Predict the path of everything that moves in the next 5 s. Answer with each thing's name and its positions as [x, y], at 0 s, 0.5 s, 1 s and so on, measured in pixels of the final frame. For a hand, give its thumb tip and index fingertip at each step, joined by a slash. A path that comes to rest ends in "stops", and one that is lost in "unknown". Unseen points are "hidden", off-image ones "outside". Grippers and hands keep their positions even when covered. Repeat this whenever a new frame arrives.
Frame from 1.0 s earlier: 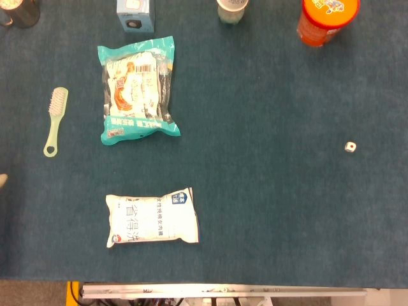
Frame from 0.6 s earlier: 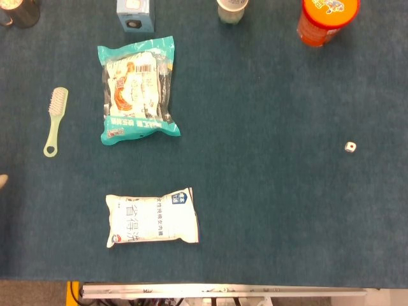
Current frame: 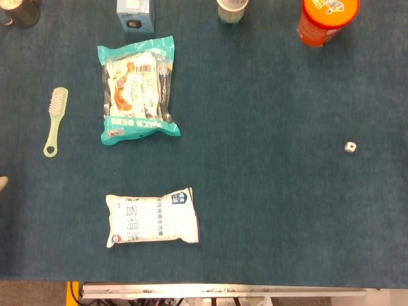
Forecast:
small white die: [350, 147] [350, 147] [350, 147] [350, 147] [350, 147] [350, 147] [346, 145] [334, 152] [330, 159] stops
right robot hand: outside [407, 140]/[404, 129] [404, 142]/[388, 132] [391, 147]/[376, 141] [380, 152]/[367, 148] [374, 152]/[360, 147] [369, 148]/[353, 142] [357, 152]/[339, 148] [352, 157]/[334, 152] [356, 155]/[339, 150] [353, 155]/[335, 151]

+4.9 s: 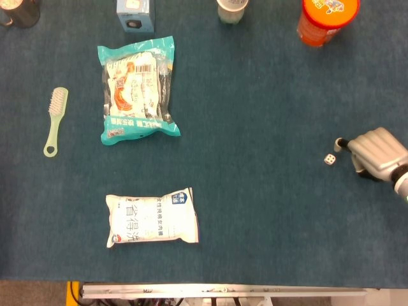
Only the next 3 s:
small white die: [330, 159] [329, 160] [328, 166] [328, 171] stops
right robot hand: [354, 154]/[337, 150] [348, 158]/[331, 154] [347, 163]/[329, 160] [346, 169]/[328, 165] [360, 162]/[340, 152] [407, 142]/[393, 118] outside

